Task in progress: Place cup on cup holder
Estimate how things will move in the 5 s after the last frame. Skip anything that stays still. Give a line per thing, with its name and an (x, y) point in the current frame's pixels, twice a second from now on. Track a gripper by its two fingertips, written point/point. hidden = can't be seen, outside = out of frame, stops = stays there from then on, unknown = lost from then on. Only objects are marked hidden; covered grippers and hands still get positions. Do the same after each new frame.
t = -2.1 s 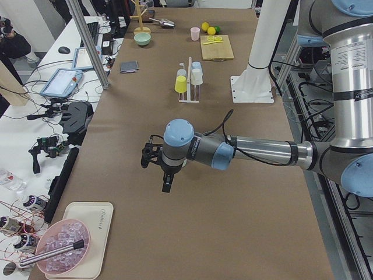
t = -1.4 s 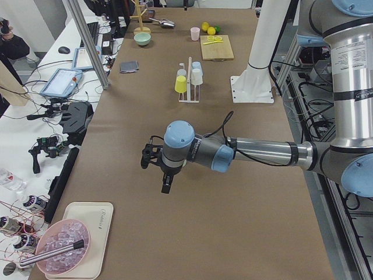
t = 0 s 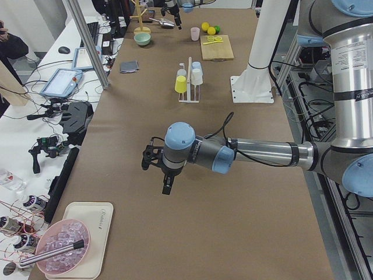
pink cup: (195, 34) (195, 34) (195, 34) (195, 34) (195, 34) (195, 34) (195, 34) (195, 33) (194, 33) (191, 32) (184, 32)
robot's left gripper: (166, 191)/(170, 171) (165, 193)/(170, 173) (167, 201)/(171, 180) (169, 208)/(170, 187) (152, 211)/(153, 190) (129, 216)/(130, 195) (122, 205)/(122, 186) (122, 187)/(123, 172) (127, 176)/(126, 162) (136, 166)/(134, 153) (145, 158)/(142, 147)
robot's right gripper: (180, 28)/(180, 23) (183, 30)/(182, 25) (185, 32)/(185, 26) (190, 34)/(189, 29) (193, 35)/(192, 30) (194, 36)/(193, 31) (196, 37)/(195, 32) (197, 36)/(196, 32) (196, 36)/(195, 32) (191, 33)/(190, 30) (185, 34)/(182, 32)

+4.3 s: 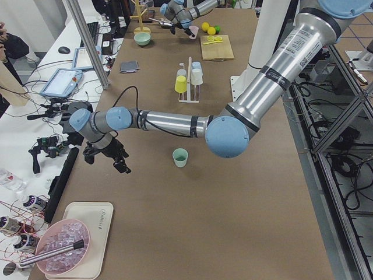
pink cup: (194, 32) (186, 32) (181, 33) (177, 33) (175, 27) (174, 25) (173, 22) (172, 24) (171, 29) (170, 33) (174, 40)
robot's left gripper: (132, 170)/(130, 156) (143, 159)/(140, 147) (150, 157)/(145, 146) (157, 162)/(152, 150) (162, 166)/(156, 155) (168, 167)/(163, 156) (170, 163)/(165, 151) (171, 163)/(166, 151) (176, 164)/(171, 152) (182, 164)/(177, 152) (186, 164)/(182, 153)
robot's right gripper: (193, 34)/(192, 30) (187, 34)/(185, 31) (182, 35)/(179, 34) (178, 34)/(176, 35) (176, 26)/(173, 31) (175, 19)/(171, 26) (175, 18)/(169, 25) (178, 18)/(170, 24) (178, 23)/(169, 28) (175, 30)/(166, 33) (178, 36)/(169, 38)

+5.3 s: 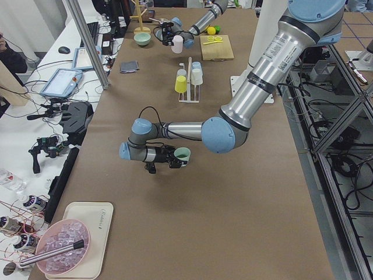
pink cup: (177, 44) (179, 50) (181, 54) (183, 57) (183, 60) (182, 67) stops
mint green cup: (182, 156) (179, 150) (168, 144) (156, 138) (146, 133) hidden hidden hidden hidden (157, 61) (169, 64)
robot's left gripper: (187, 163)/(183, 154) (184, 157)/(181, 148) (169, 151)/(166, 141) (154, 145)/(152, 133) (144, 141)/(144, 128) (142, 137)/(145, 125) (138, 135)/(144, 123) (138, 110)/(144, 99) (148, 79)/(154, 68) (152, 66)/(158, 55) (161, 67)/(168, 56)
robot's right gripper: (182, 41)/(173, 43) (185, 48)/(175, 50) (186, 51)/(177, 54) (189, 55)/(180, 57) (189, 56)/(180, 58) (190, 55)/(178, 58) (187, 50)/(175, 52) (185, 39)/(173, 44) (179, 33)/(167, 41) (174, 37)/(165, 46) (175, 38)/(167, 46)

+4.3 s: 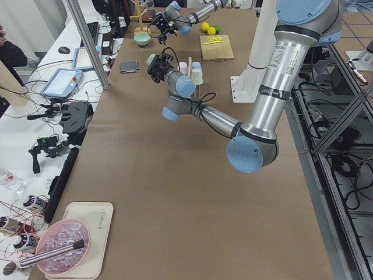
mint green cup: (153, 61) (165, 63) (178, 66) (191, 68) (189, 69) (187, 69) (187, 68) (188, 69) (191, 70) stops
robot's left gripper: (152, 69)/(158, 57) (156, 65)/(162, 54) (175, 68)/(181, 58) (188, 73)/(194, 64) (186, 73)/(192, 63) (182, 75)/(188, 65) (182, 74)/(187, 64) (185, 75)/(190, 65) (188, 76)/(193, 66) stops
robot's right gripper: (175, 35)/(165, 44) (174, 39)/(166, 47) (180, 32)/(174, 40) (187, 27)/(185, 31) (191, 25)/(191, 26) (190, 25)/(189, 21) (184, 23)/(182, 17) (182, 18)/(180, 12) (185, 15)/(184, 9) stops

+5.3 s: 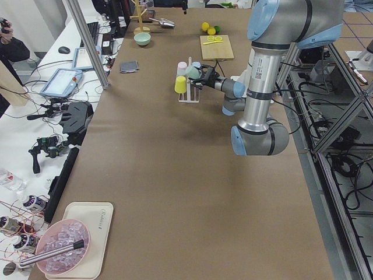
mint green cup: (193, 72) (195, 78) (198, 84) (199, 87) stops
robot's left gripper: (188, 78)/(193, 68) (189, 79)/(195, 66) (187, 76)/(194, 63) (181, 73)/(188, 60) (165, 83)/(171, 70) (152, 112)/(159, 100) (141, 137)/(148, 125) (137, 160)/(144, 148) (139, 186)/(145, 171) (147, 218)/(151, 198) (163, 225)/(164, 204)

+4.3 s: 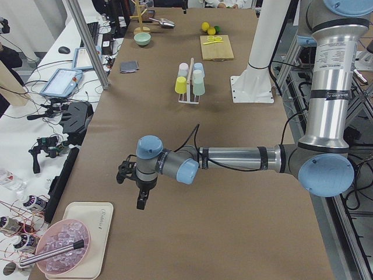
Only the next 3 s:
robot's left gripper: (142, 208)/(148, 189) (158, 226)/(160, 204) (171, 219)/(171, 197) (172, 214)/(172, 193) (172, 214)/(171, 192) (170, 211)/(170, 189) (169, 210)/(169, 189)

